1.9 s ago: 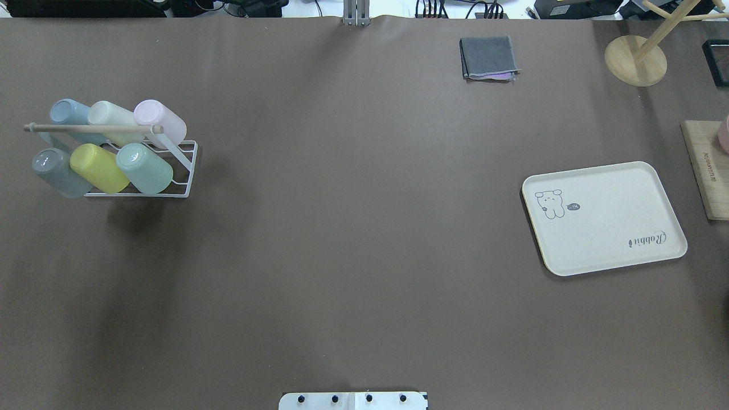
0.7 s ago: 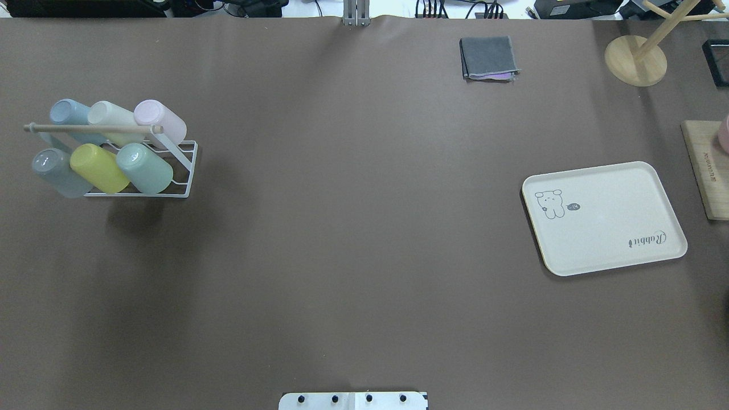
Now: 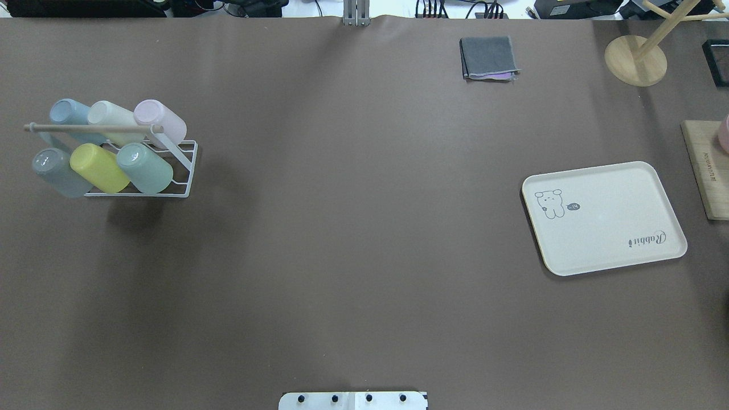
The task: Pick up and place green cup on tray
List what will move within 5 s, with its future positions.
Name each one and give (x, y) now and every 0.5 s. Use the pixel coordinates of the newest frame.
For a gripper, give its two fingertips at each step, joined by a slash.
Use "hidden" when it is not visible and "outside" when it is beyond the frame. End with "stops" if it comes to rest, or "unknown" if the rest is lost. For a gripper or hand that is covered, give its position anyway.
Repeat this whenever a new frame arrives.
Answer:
robot's left gripper: outside (36, 125)/(62, 172) (60, 141)/(72, 194) (99, 153)/(89, 206) (154, 149)/(123, 192) (165, 157)/(130, 193) (164, 154)/(129, 187) (167, 150)/(132, 180) (167, 149)/(132, 178) (162, 143)/(127, 170) (160, 137)/(126, 163)
robot's right gripper: outside outside outside (704, 139)/outside (637, 173)/(675, 170) (637, 186)/(673, 178) (654, 199)/(690, 190) (663, 206)/(698, 198) (660, 196)/(696, 187) stops

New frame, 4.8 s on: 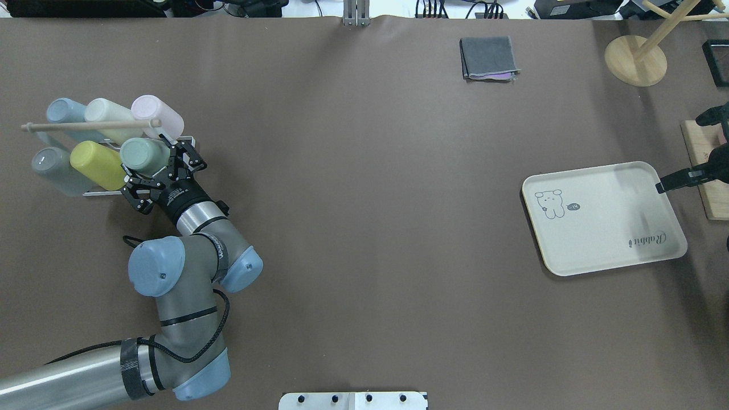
green cup: (145, 157) (144, 151) (144, 146) (143, 143) (134, 140) (118, 140) (103, 140) (98, 139) stops
white rabbit tray: (605, 219) (605, 219) (605, 219) (605, 219) (605, 219) (605, 219) (605, 219) (599, 223) (591, 202) (547, 159) (501, 116)
robot's left gripper: (160, 138)/(125, 165) (160, 137)/(127, 162) (157, 138)/(131, 157) (159, 135)/(133, 155) (147, 130)/(119, 152) (131, 128)/(104, 155) (120, 127)/(96, 157) stops
robot's right gripper: (658, 190)/(696, 181) (657, 196)/(693, 189) (654, 204)/(689, 196) (652, 206)/(688, 198) (651, 208)/(685, 200) (653, 212)/(684, 205) (655, 212)/(678, 207) (660, 212)/(662, 212) (657, 193)/(659, 193) (619, 145)/(621, 145) (570, 120)/(571, 121)

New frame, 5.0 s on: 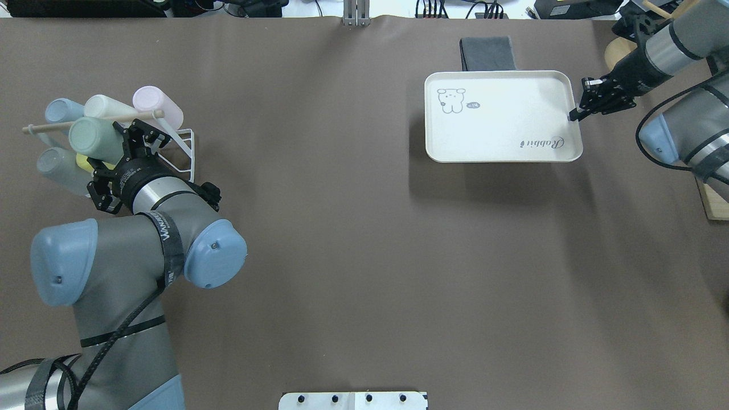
green cup: (97, 139) (100, 148) (110, 143) (142, 142) (184, 135) (226, 131) (265, 136) (286, 132) (310, 124) (331, 122) (350, 124)
white rabbit tray: (502, 116) (474, 123) (440, 138) (398, 155) (370, 170) (351, 181) stops
robot's left gripper: (116, 127)/(93, 158) (114, 133)/(101, 167) (116, 124)/(120, 161) (130, 133)/(154, 163) (168, 135)/(202, 155) (215, 132)/(250, 147) (245, 134)/(280, 144) (266, 130)/(301, 139) (291, 123)/(324, 131) (318, 126)/(350, 132) (331, 130)/(362, 136)
robot's right gripper: (571, 120)/(573, 121) (541, 127)/(543, 128) (510, 140)/(512, 141) (467, 160)/(469, 160) (431, 179)/(433, 179) (419, 186)/(424, 187) (428, 163)/(459, 170) (498, 129)/(537, 136) (566, 146)/(608, 140) (597, 162)/(640, 155) (602, 164)/(645, 157)

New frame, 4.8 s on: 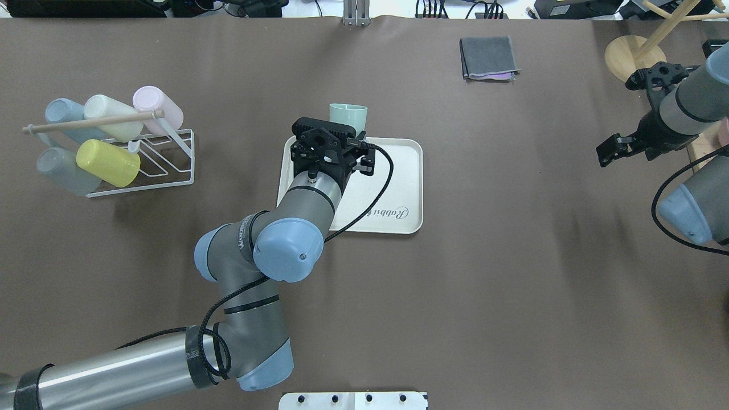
green cup: (347, 125) (356, 122) (362, 120) (359, 120) (354, 128) (357, 141) (353, 150) (350, 149) (348, 147) (347, 146) (345, 142)
robot's left gripper: (330, 128)/(361, 134) (332, 129)/(362, 136) (346, 120)/(377, 131) (341, 122)/(371, 133) (336, 131)/(366, 140) (340, 142)/(369, 152) (337, 150)/(365, 159) (332, 150)/(361, 157) (331, 149)/(360, 156) (330, 147)/(358, 153) (327, 140)/(356, 146)

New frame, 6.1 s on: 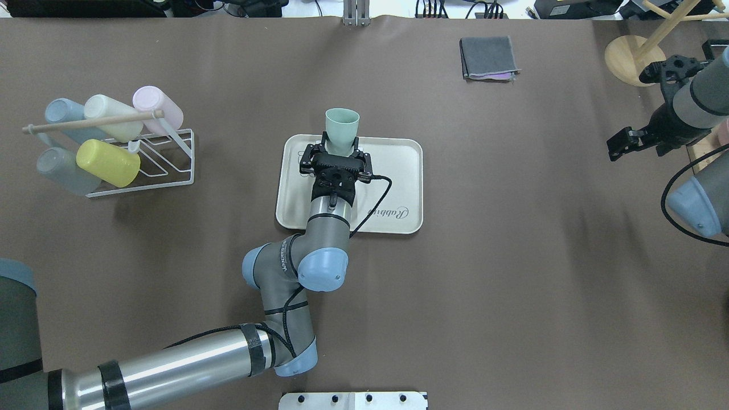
green cup: (342, 132) (342, 138) (345, 145) (346, 152) (345, 156) (343, 160) (344, 162) (339, 162) (339, 162) hidden hidden
robot's left gripper: (326, 134)/(355, 139) (327, 141)/(355, 145) (331, 148)/(359, 153) (331, 158)/(359, 162) (333, 158)/(360, 163) (324, 159)/(364, 168) (329, 153)/(369, 168) (337, 149)/(377, 167) (344, 141)/(384, 161) (353, 118)/(391, 143) (346, 84)/(383, 114)

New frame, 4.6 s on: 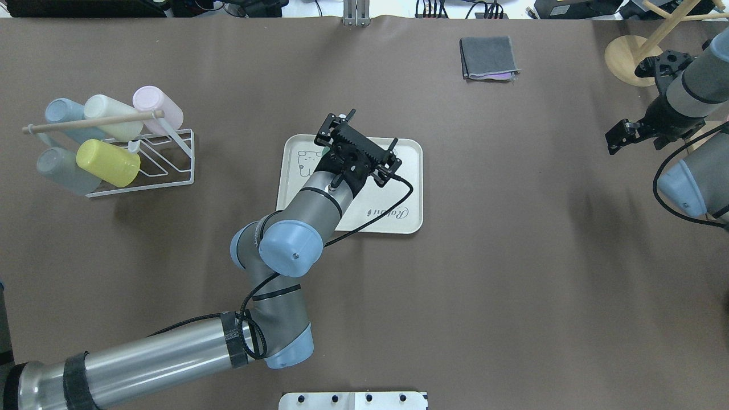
robot's left gripper: (355, 114)/(393, 140) (340, 76)/(377, 107) (257, 36)/(296, 64) (108, 30)/(154, 44) outside/(31, 75) outside outside outside outside stops

